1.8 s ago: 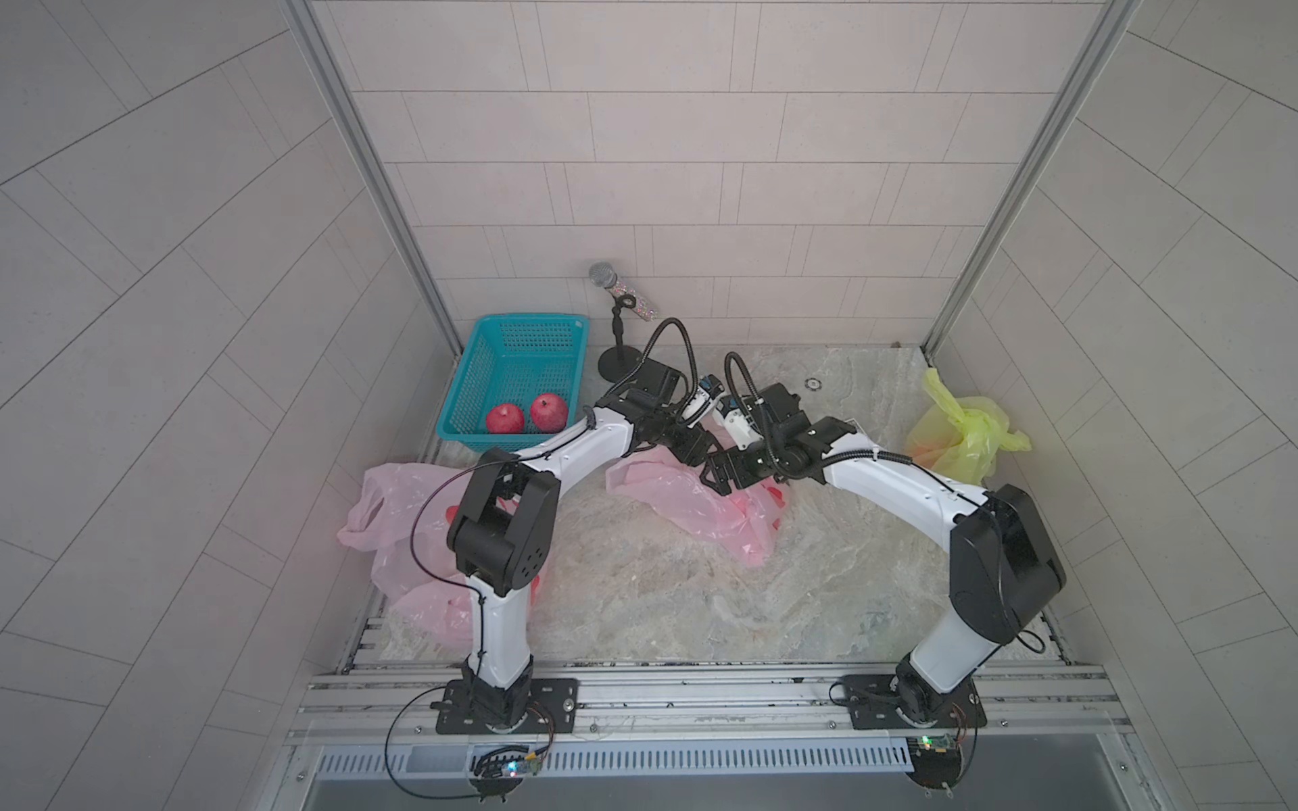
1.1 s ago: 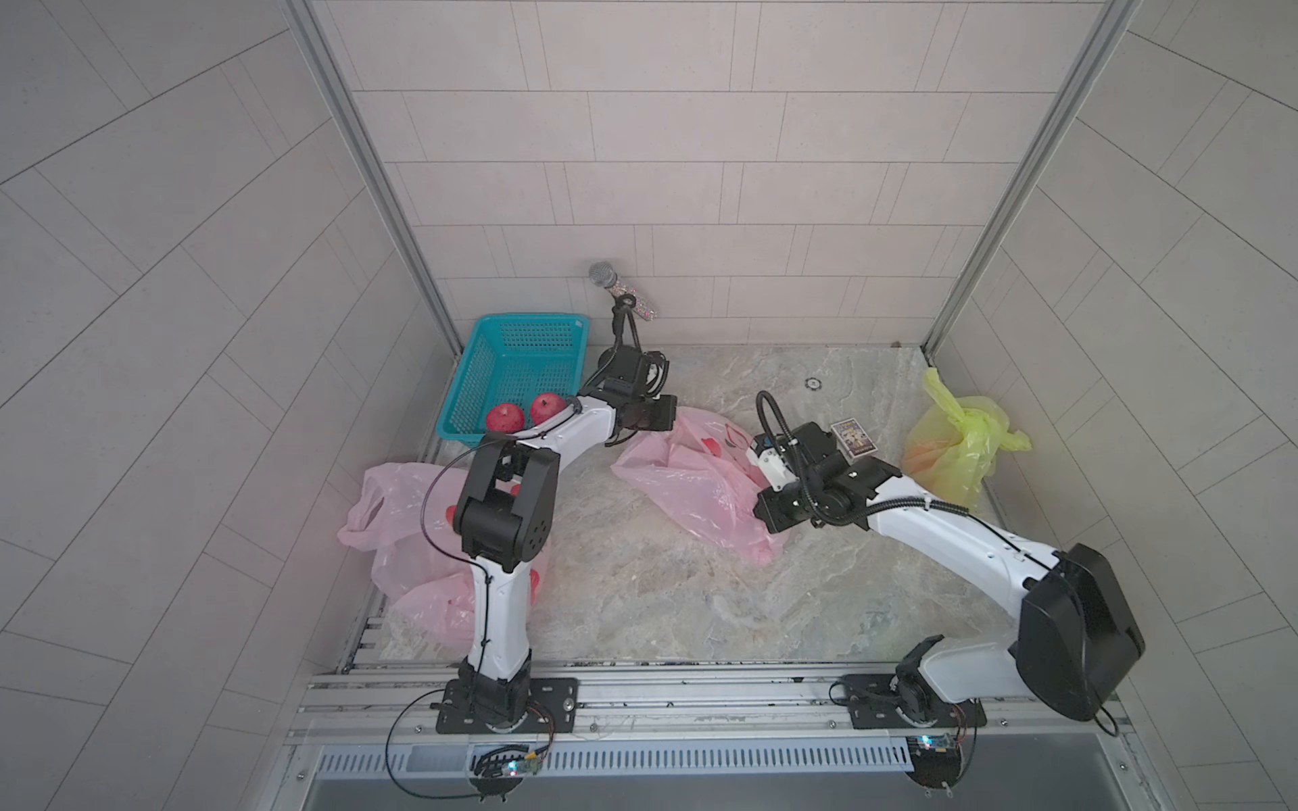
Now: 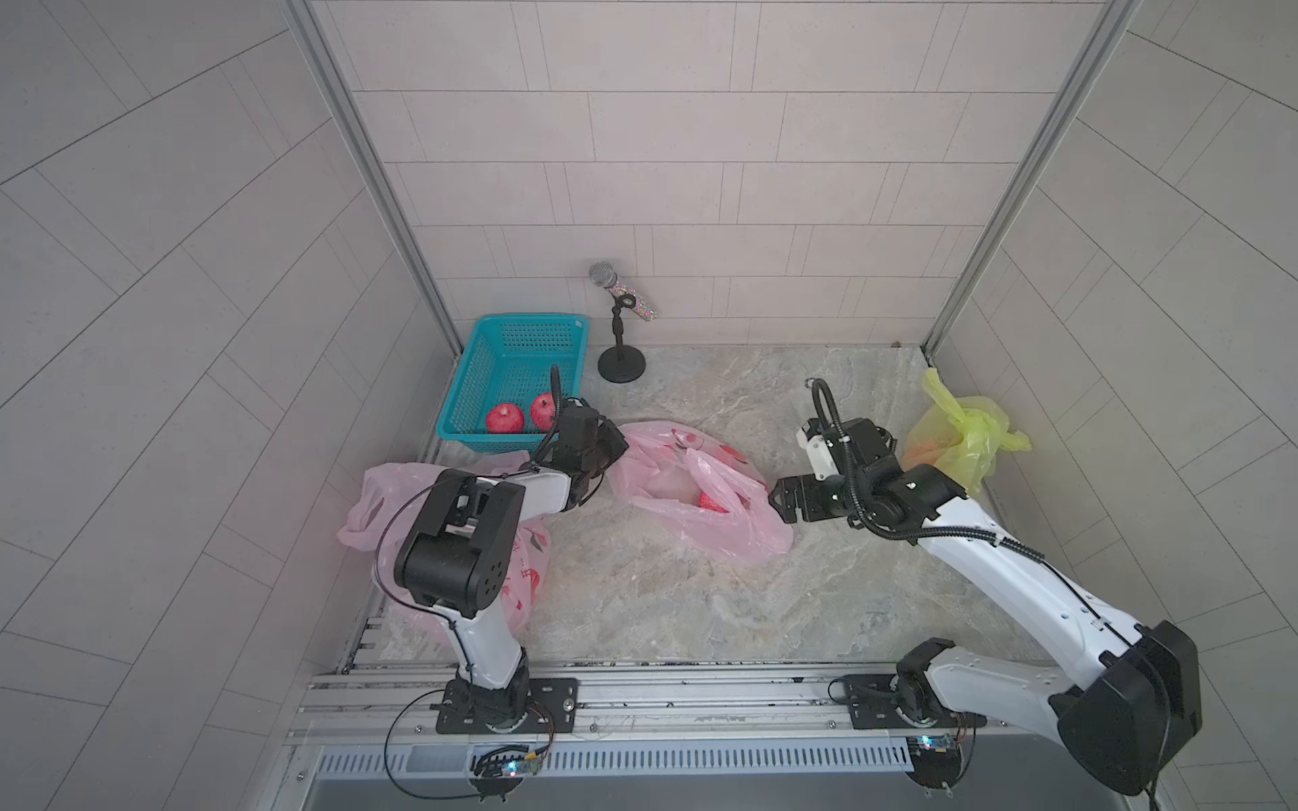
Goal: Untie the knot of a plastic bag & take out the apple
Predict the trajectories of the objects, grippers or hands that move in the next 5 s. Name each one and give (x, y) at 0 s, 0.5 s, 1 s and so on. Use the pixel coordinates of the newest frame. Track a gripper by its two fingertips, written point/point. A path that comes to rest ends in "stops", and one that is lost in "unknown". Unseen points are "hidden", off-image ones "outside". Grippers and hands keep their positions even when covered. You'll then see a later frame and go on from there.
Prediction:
pink plastic bag: (700, 487) (701, 487) (703, 489) (707, 489) (712, 487) (719, 487) (733, 494) (738, 497) (738, 478) stops
red apple: (710, 501) (713, 499) (719, 506) hidden hidden hidden (734, 489) stops
left gripper: (627, 444)/(621, 454) (630, 444)/(624, 454) (636, 445)/(630, 455) (639, 447)/(634, 457) (639, 448)/(635, 458) (662, 437)/(658, 455) (711, 459)/(705, 471) (714, 489)/(708, 501) (708, 515)/(702, 527) (695, 527)/(689, 541) (694, 524)/(686, 540)
right gripper: (769, 495)/(773, 509) (730, 476)/(737, 490) (748, 522)/(756, 537) (771, 555)/(778, 571) (773, 551)/(777, 566) (765, 516)/(771, 531) (749, 483)/(757, 499) (745, 486)/(755, 502) (777, 443)/(781, 457) stops

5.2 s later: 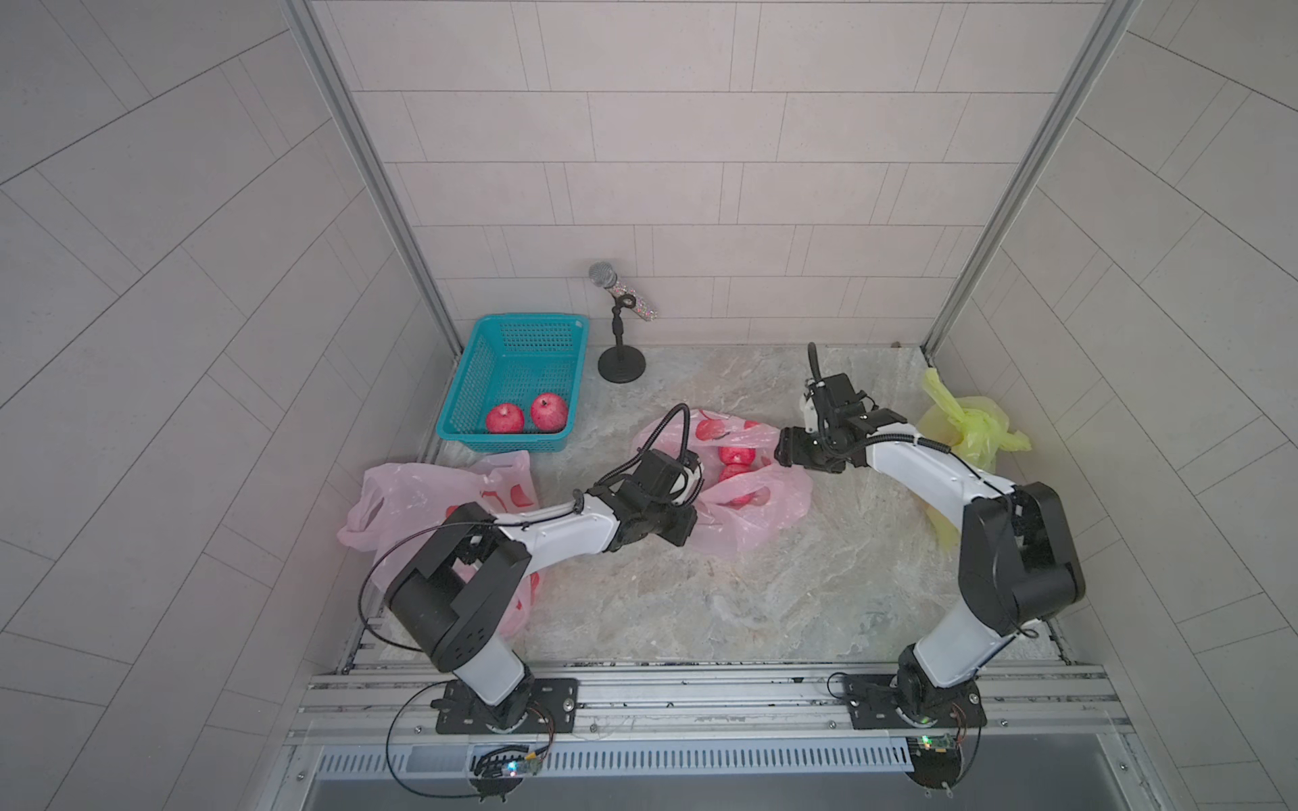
left gripper: (694, 523)/(685, 539) (702, 512)/(694, 529) (699, 491)/(691, 509) (713, 482)/(703, 501) (744, 483)/(732, 506) (757, 479)/(745, 504) (769, 475)/(755, 501) (780, 471)/(766, 499) (779, 472)/(768, 501) (775, 472)/(765, 500) (762, 473)/(752, 501)
right gripper: (775, 446)/(779, 460) (731, 447)/(737, 460) (722, 485)/(730, 497) (756, 505)/(763, 518) (780, 517)/(787, 531) stops

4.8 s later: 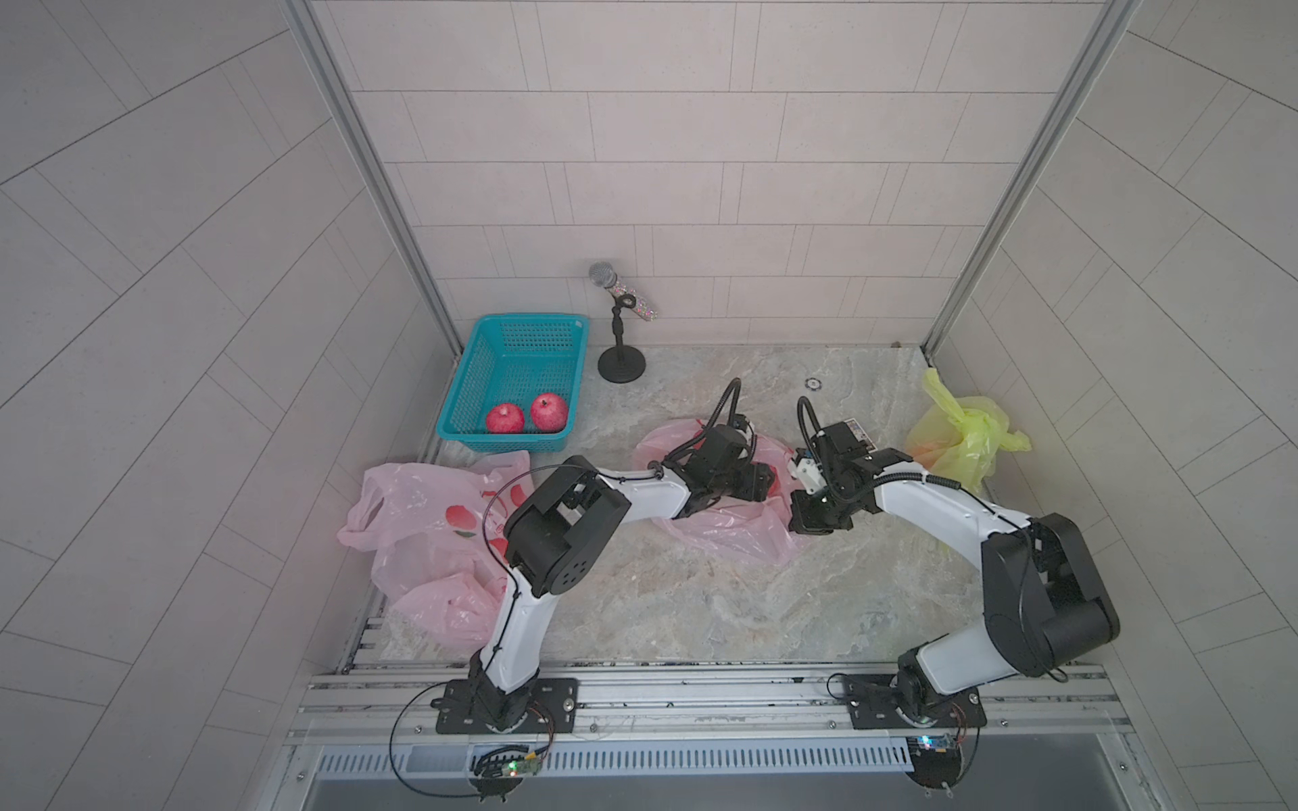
red apple: (763, 481) (732, 485) (673, 429) (614, 373) hidden hidden hidden hidden hidden hidden (533, 385)
left gripper: (773, 470)/(763, 499) (746, 476)/(736, 505) (685, 422)/(678, 450) (623, 367)/(621, 395) (584, 350)/(586, 377) (546, 340)/(554, 364) (538, 367)/(544, 387) (539, 367)/(548, 387) (542, 365)/(552, 387) (555, 351)/(563, 377) (566, 330)/(574, 359)
right gripper: (789, 521)/(795, 531) (791, 521)/(797, 531) (784, 506)/(790, 517) (777, 491)/(783, 503) (764, 451)/(771, 461) (750, 423)/(759, 433) (740, 412)/(750, 420) (736, 410)/(746, 418) (720, 408)/(730, 416) stops

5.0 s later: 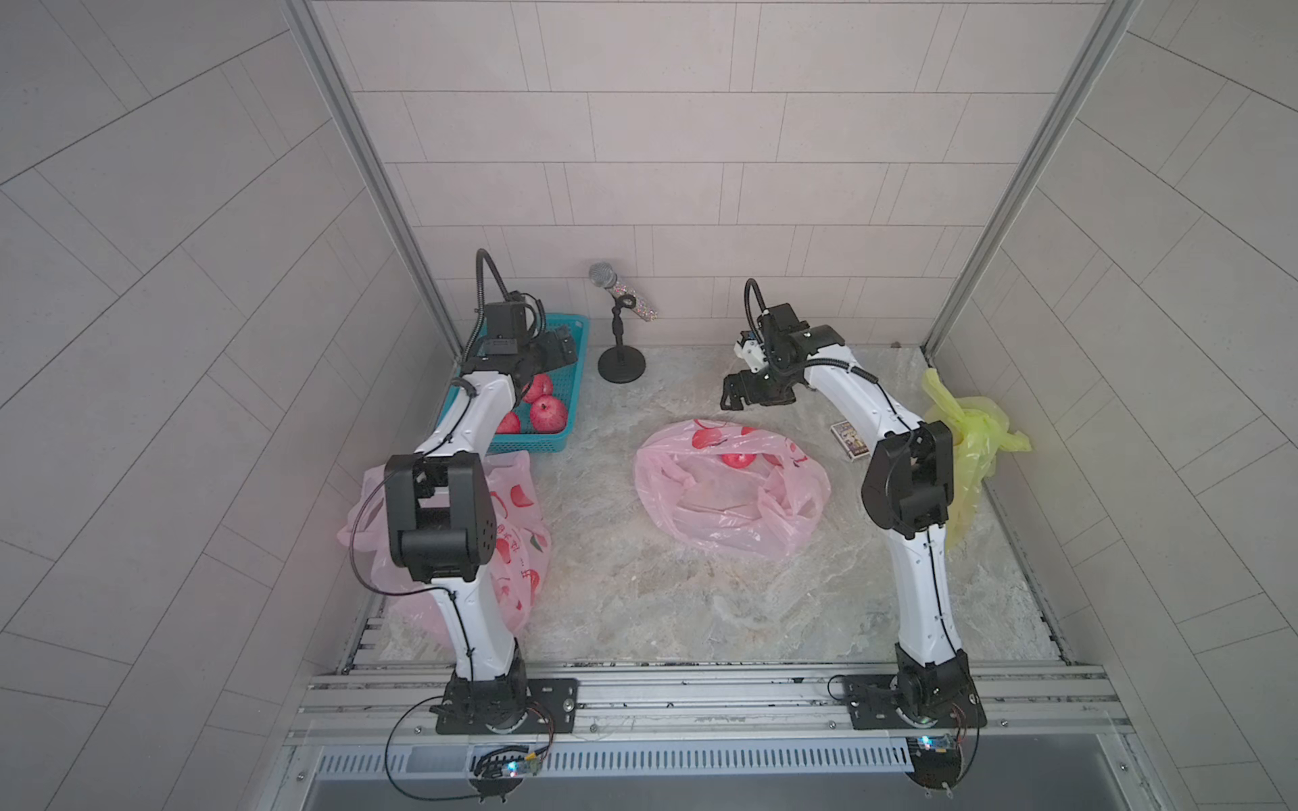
red apple: (738, 452) (738, 452) (738, 452) (742, 448) (747, 453) (739, 474) (735, 479) (737, 482) (741, 483) (742, 477) (742, 471)
left gripper: (566, 330)/(574, 359) (627, 373)/(627, 399) (669, 397)/(665, 420) (707, 426)/(701, 447) (725, 446)/(716, 469) (737, 454)/(725, 480) (743, 461)/(731, 489) (749, 470)/(735, 499) stops
right gripper: (720, 401)/(732, 410) (718, 436)/(732, 450) (716, 436)/(730, 448) (728, 411)/(739, 423) (746, 420)/(756, 432) (744, 438)/(752, 450) (741, 440)/(749, 452) (745, 442)/(753, 452) stops

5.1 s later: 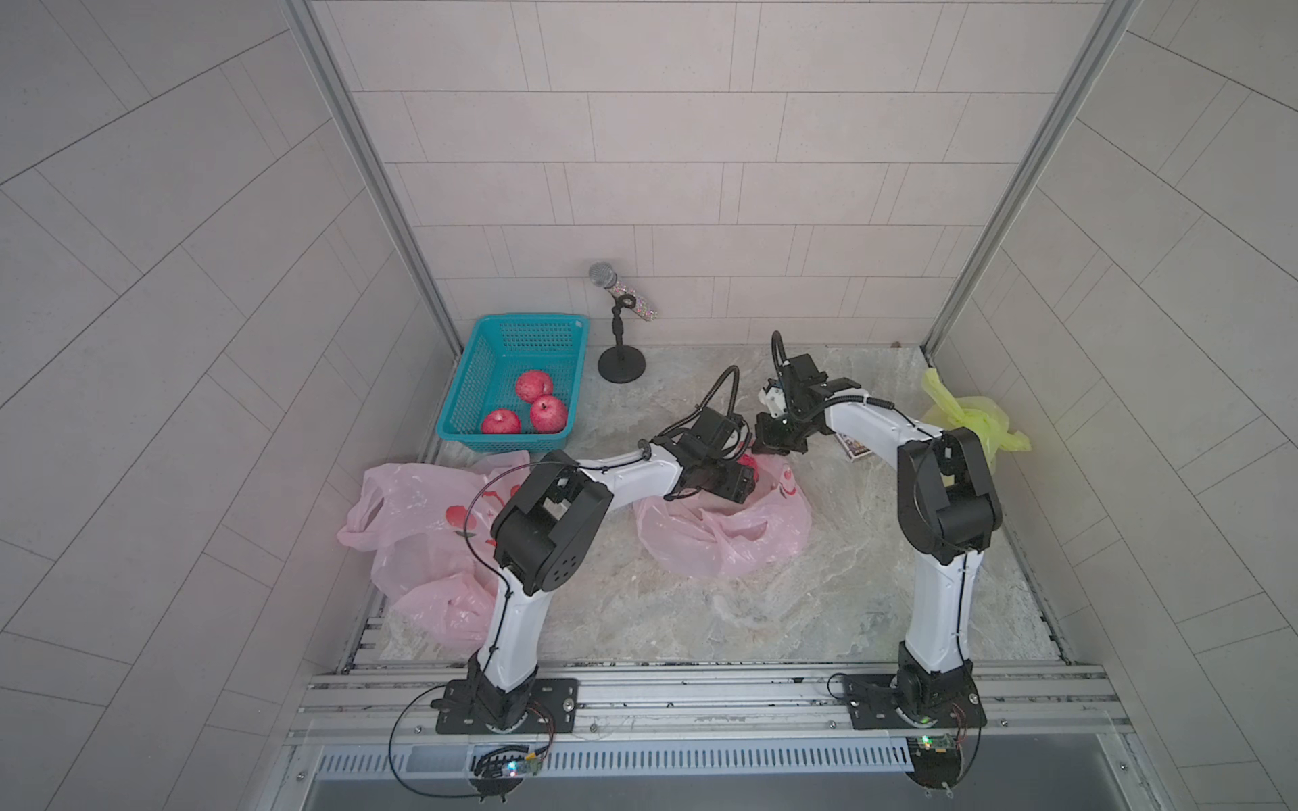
red apple: (742, 470) (744, 467) (744, 456) (677, 410) (594, 363) hidden hidden hidden hidden hidden hidden
left gripper: (755, 474)/(742, 501) (756, 471)/(744, 497) (756, 464)/(744, 491) (689, 416)/(681, 446) (574, 362)/(577, 388) (521, 361)/(527, 385) (516, 373)/(522, 395) (519, 372)/(524, 395) (524, 367)/(527, 393) (550, 341)/(554, 370) (657, 344)/(661, 370)
right gripper: (755, 442)/(760, 452) (755, 442)/(760, 452) (755, 442)/(760, 452) (755, 442)/(760, 452) (754, 442)/(760, 452) (752, 443)/(760, 453) (751, 446)/(759, 456) (745, 445)/(754, 455) (738, 443)/(748, 453) (733, 430)/(744, 440) (771, 401)/(781, 415)

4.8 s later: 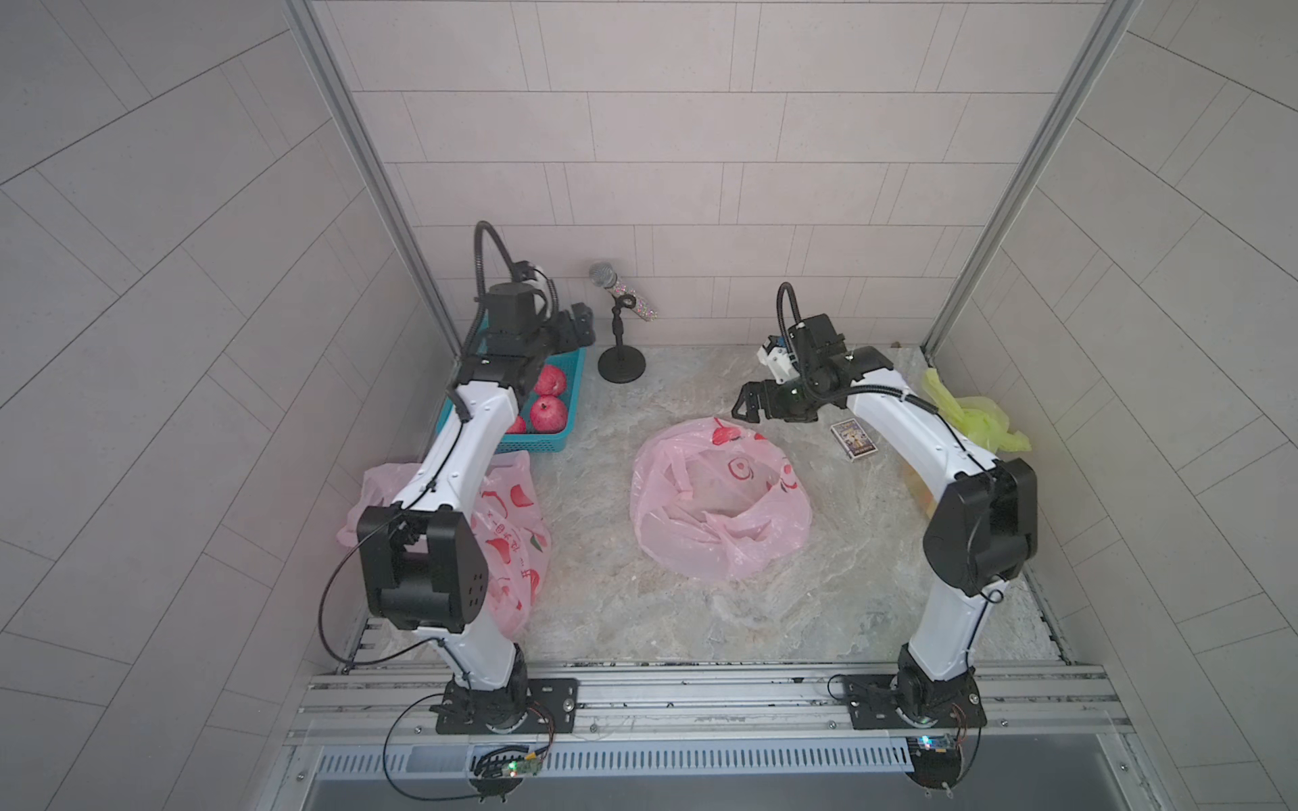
pink plastic bag: (718, 501) (718, 504) (702, 517) (647, 521) (600, 521) stops
yellow plastic bag: (957, 448) (957, 448) (957, 448) (957, 448) (957, 448) (951, 456) (951, 458) (951, 437) (885, 417) (807, 444) (766, 462)
left gripper: (584, 306)/(592, 339) (767, 401)/(765, 416) (790, 456)/(788, 468) (700, 469)/(700, 486) (614, 472)/(614, 493) (620, 450)/(619, 470) (637, 430)/(634, 445) (659, 410)/(655, 424) (681, 401)/(677, 413) (711, 419)/(707, 431) (737, 443)/(732, 455)
right gripper: (732, 412)/(744, 422) (830, 386)/(836, 405) (862, 396)/(867, 415) (888, 407)/(896, 422) (915, 418)/(925, 430) (932, 443)/(942, 453) (938, 445)/(946, 456) (941, 431)/(949, 443) (887, 423)/(894, 435) (810, 440)/(814, 454) (763, 450)/(767, 465)

